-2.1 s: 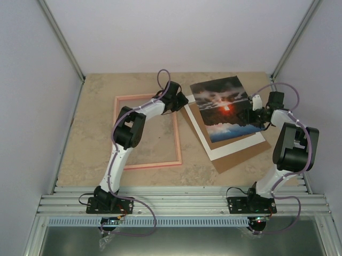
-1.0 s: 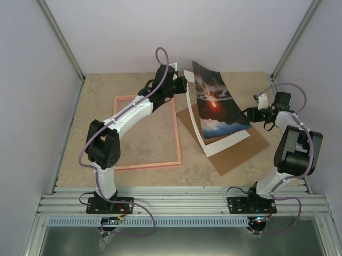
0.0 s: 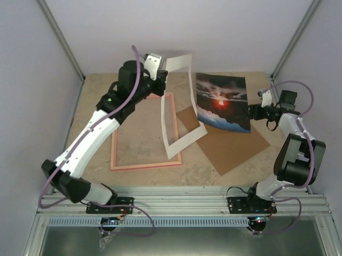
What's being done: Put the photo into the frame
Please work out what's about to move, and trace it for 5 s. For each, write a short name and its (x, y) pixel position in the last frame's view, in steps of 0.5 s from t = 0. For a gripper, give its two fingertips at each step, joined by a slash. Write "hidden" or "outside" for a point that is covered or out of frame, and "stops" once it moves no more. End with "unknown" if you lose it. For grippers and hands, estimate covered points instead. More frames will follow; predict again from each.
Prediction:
white mat border: (181, 105) (161, 121) (150, 135) (145, 130) (144, 127) (145, 128) stops
robot's left gripper: (167, 73)/(167, 73) (138, 86)/(138, 86) (120, 102)/(120, 102) (120, 98)/(120, 98) (119, 96)/(119, 96) (120, 98)/(120, 98) (115, 100)/(123, 100) (104, 92)/(119, 94) (157, 98)/(170, 103) (187, 108)/(199, 112) (190, 109)/(202, 111)
robot's right gripper: (243, 109)/(253, 107) (241, 103)/(251, 100) (239, 108)/(249, 105) (239, 109)/(248, 106) (239, 109)/(248, 106) (239, 109)/(248, 106) (239, 109)/(248, 106) (239, 109)/(248, 106) (242, 109)/(251, 107) (251, 105)/(259, 107) (248, 109)/(256, 112)

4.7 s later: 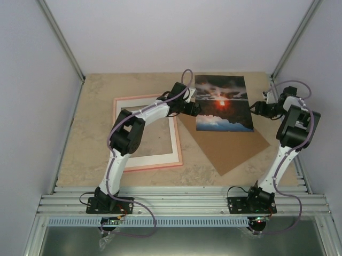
sunset photo: (223, 103) (223, 101) (224, 99) (222, 97) (217, 93) (218, 94) (210, 93) (193, 102) (185, 106) stops
robot's left gripper: (189, 107)/(201, 110) (193, 108)/(204, 111) (195, 108)/(205, 110) (195, 108)/(206, 110) (196, 108)/(206, 111) (196, 108)/(207, 111) (197, 112)/(207, 116) (184, 108)/(196, 110) (153, 102)/(169, 105) (141, 111)/(152, 109) (146, 114)/(155, 111)
robot's right gripper: (248, 110)/(256, 112) (246, 108)/(253, 111) (243, 109)/(245, 115) (242, 103)/(243, 112) (231, 101)/(235, 109) (230, 102)/(232, 110) (223, 102)/(226, 109) (211, 108)/(215, 111) (202, 114)/(206, 115) (203, 114)/(209, 111) (205, 111)/(212, 107)

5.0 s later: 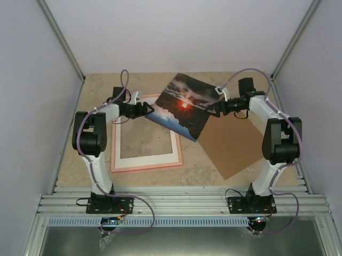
sunset photo: (185, 106) (178, 95) (167, 87) (158, 83) (154, 82) (150, 81) (152, 78) (158, 79) (160, 97) (161, 111) (161, 115)
robot's left gripper: (145, 113)/(154, 110) (157, 110)/(157, 109) (151, 77)/(152, 77) (138, 61)/(138, 61) (129, 58)/(129, 58) (123, 54)/(123, 54) (122, 59)/(119, 55) (109, 74)/(128, 80) (115, 83)/(133, 99) (129, 93)/(136, 104) (134, 102)/(134, 102)
robot's right gripper: (205, 111)/(212, 107) (209, 105)/(218, 96) (210, 112)/(221, 88) (197, 128)/(204, 105) (183, 110)/(191, 88) (186, 127)/(194, 103) (185, 94)/(185, 94) (202, 93)/(202, 92) (203, 104)/(203, 103) (207, 107)/(207, 106) (201, 90)/(203, 84)

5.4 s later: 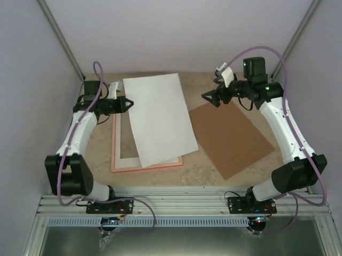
sunset photo: (159, 118) (151, 126) (148, 127) (147, 128) (147, 130) (147, 130) (146, 130) (146, 130) (146, 131) (148, 130) (152, 130)
pink wooden picture frame: (145, 131) (145, 131) (145, 131) (145, 131) (145, 131) (145, 131) (145, 131) (145, 131) (145, 131) (147, 131) (152, 130)
robot's left gripper: (133, 103)/(133, 103) (125, 109)/(125, 109) (124, 108)/(124, 108) (125, 110)/(125, 110) (126, 111)/(126, 111) (126, 107)/(126, 107) (127, 110)/(128, 111) (108, 97)/(123, 101) (103, 117)/(116, 119) (113, 130)/(124, 129) (119, 118)/(131, 119)
robot's right gripper: (202, 96)/(214, 81) (201, 106)/(212, 93) (201, 107)/(212, 94) (201, 107)/(212, 94) (201, 107)/(212, 94) (201, 108)/(212, 95) (201, 108)/(212, 95) (201, 108)/(212, 95) (203, 114)/(215, 101) (219, 115)/(232, 104) (243, 123)/(257, 116)

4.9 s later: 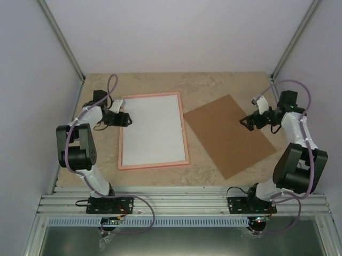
brown backing board: (229, 134) (229, 134) (229, 134) (230, 134) (232, 133) (225, 130) (212, 126) (209, 127) (209, 127) (210, 126) (211, 121)
robot's left gripper: (120, 122)/(131, 122) (159, 112)/(169, 120) (195, 131)/(207, 134) (196, 137)/(208, 134) (200, 132)/(211, 128) (199, 123)/(210, 119) (179, 119)/(190, 115) (176, 120)/(186, 116) (176, 125)/(185, 120) (180, 120)/(186, 117) (189, 112)/(193, 110)
robot's right gripper: (241, 122)/(254, 113) (256, 128)/(269, 124) (255, 128)/(268, 125) (249, 126)/(260, 124) (249, 126)/(258, 124) (247, 125)/(255, 122) (231, 126)/(238, 123) (230, 126)/(237, 124) stops

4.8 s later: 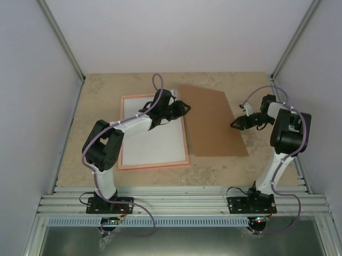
brown backing board: (211, 122) (211, 121) (198, 109) (169, 103) (152, 115) (159, 126) (163, 133) (166, 135) (168, 131) (185, 119) (184, 112)
robot's left gripper: (186, 111)/(190, 108) (192, 109)/(192, 109) (185, 85)/(186, 85) (154, 82)/(154, 83) (141, 134)/(141, 135) (145, 150)/(145, 150) (147, 156)/(147, 157) (148, 158)/(148, 158) (149, 154)/(147, 156) (149, 133)/(146, 143) (132, 98)/(144, 116)
robot's right gripper: (231, 126)/(237, 124) (230, 126)/(236, 124) (249, 87)/(267, 73) (255, 71)/(276, 54) (229, 81)/(239, 67) (201, 107)/(202, 100) (197, 115)/(194, 112) (195, 117)/(192, 116) (197, 115)/(196, 115) (212, 106)/(212, 106) (207, 101)/(207, 101)

